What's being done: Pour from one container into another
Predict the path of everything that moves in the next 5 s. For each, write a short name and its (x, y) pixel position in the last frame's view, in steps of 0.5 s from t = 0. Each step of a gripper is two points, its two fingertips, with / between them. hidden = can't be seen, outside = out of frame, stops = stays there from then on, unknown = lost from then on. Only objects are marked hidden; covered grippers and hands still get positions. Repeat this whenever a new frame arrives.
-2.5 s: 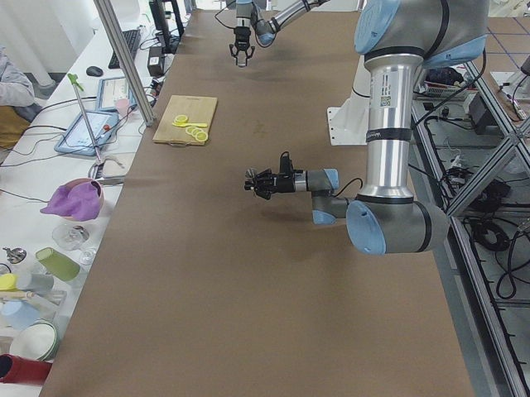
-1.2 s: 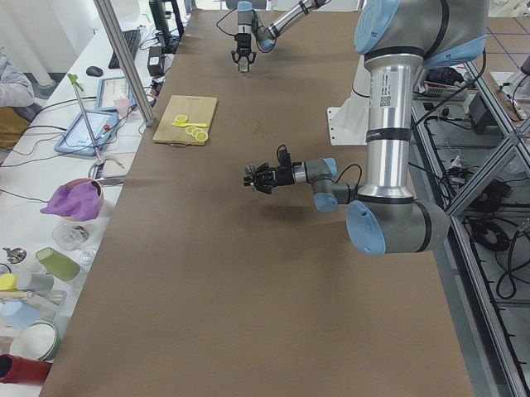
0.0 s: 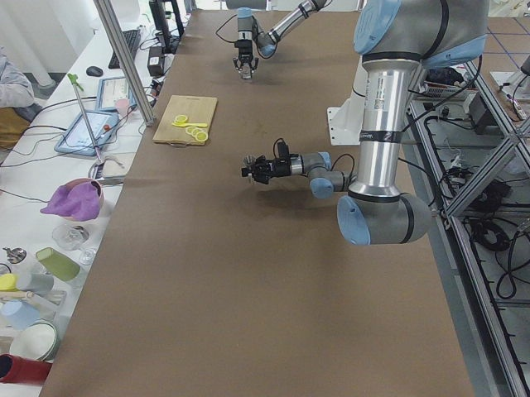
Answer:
robot's left gripper: (242, 174)/(241, 170) (241, 172)/(241, 169) (241, 175)/(241, 172) (241, 177)/(241, 174) (241, 177)/(241, 174) (241, 176)/(241, 173) (242, 176)/(241, 169) (247, 177)/(245, 161) (260, 171)/(259, 156) (274, 164)/(275, 149) (270, 171)/(270, 154)
robot's right gripper: (252, 82)/(244, 82) (253, 82)/(244, 83) (255, 82)/(242, 82) (255, 80)/(240, 80) (251, 72)/(236, 72) (243, 58)/(229, 58) (229, 40)/(217, 38) (219, 31)/(212, 26) (218, 23)/(215, 18) (224, 15)/(224, 9) (241, 7)/outside

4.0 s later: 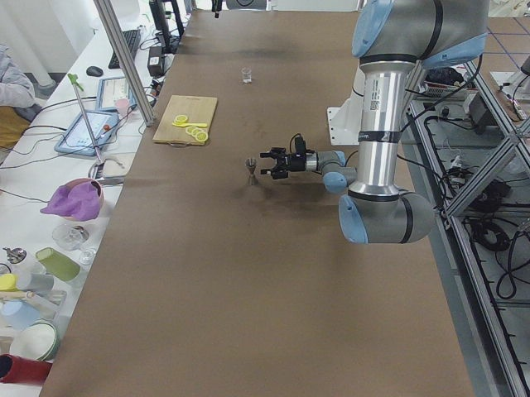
robot's left gripper: (260, 171)/(259, 156) (274, 164)/(275, 149) (270, 171)/(270, 154) (259, 177)/(258, 158) (238, 164)/(247, 148) (224, 181)/(237, 165) (217, 225)/(226, 204) (239, 269)/(237, 244) (253, 286)/(246, 258) (252, 285)/(250, 254) (252, 296)/(259, 265)
robot's right gripper: (218, 23)/(215, 18) (224, 15)/(224, 9) (241, 7)/outside (253, 6)/outside (254, 9)/(258, 2) (255, 10)/(260, 2) (256, 9)/(261, 2) stops

